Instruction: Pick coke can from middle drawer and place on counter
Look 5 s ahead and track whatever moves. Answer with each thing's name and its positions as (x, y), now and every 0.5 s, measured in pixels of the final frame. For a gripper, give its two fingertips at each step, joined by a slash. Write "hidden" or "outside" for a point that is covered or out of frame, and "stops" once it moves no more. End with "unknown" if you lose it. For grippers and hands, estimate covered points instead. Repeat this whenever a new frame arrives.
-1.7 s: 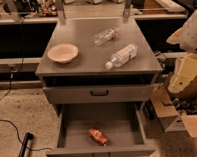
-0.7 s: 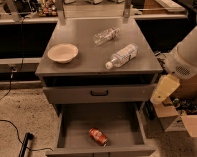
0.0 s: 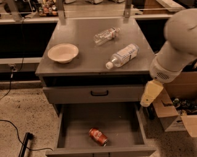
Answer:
robot gripper with yellow fingers: (144, 105)/(146, 97) (145, 113)/(147, 106) (146, 122)/(147, 115) (135, 126)/(138, 119) (125, 131)/(128, 124) (115, 135)/(119, 127) (108, 135)/(111, 128) (100, 135)/(104, 128) (96, 135)/(101, 128) (95, 136)/(101, 128) (95, 136)/(100, 128)

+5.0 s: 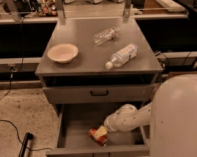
robot gripper with yellow fingers: (95, 136)/(100, 128) (94, 137)/(100, 128) (93, 137)/(100, 128) (92, 138)/(99, 128) (91, 141)/(98, 130) (91, 144)/(98, 132) (91, 143)/(98, 133) (91, 142)/(97, 134) (90, 143)/(96, 135) (94, 140)/(99, 133) (94, 138)/(100, 130)

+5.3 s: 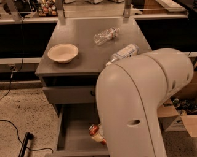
red coke can: (98, 134) (91, 127) (87, 123) (86, 120) (84, 117) (83, 113) (81, 102) (80, 90) (80, 90) (84, 81) (92, 66)
robot gripper with yellow fingers: (93, 137)/(99, 127) (86, 131)/(91, 120) (82, 127)/(88, 115) (81, 124)/(86, 111) (80, 121)/(85, 108) (78, 118)/(84, 104) (76, 108)/(83, 92) (76, 97)/(83, 79) (75, 96)/(83, 78) (79, 87)/(90, 69) (86, 73)/(100, 54)

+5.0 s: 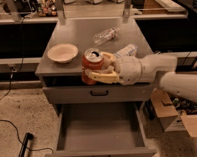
red coke can: (92, 66) (110, 51) (131, 38) (135, 38) (139, 39) (146, 43) (150, 46) (150, 49) (148, 51) (146, 52) (145, 54)
robot gripper with yellow fingers: (86, 73)/(100, 54) (104, 57)/(118, 39) (125, 42)/(139, 26) (128, 42)/(142, 27) (131, 42)/(146, 28) (139, 45)/(153, 33) (143, 47)/(157, 38) (143, 49)/(157, 42) (143, 51)/(155, 44) (141, 52)/(153, 44) (139, 55)/(151, 44)

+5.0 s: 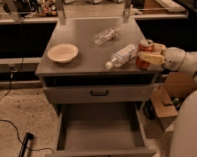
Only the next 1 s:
robot gripper with yellow fingers: (139, 55)/(151, 44) (141, 61)/(150, 39) (144, 61)/(155, 36)

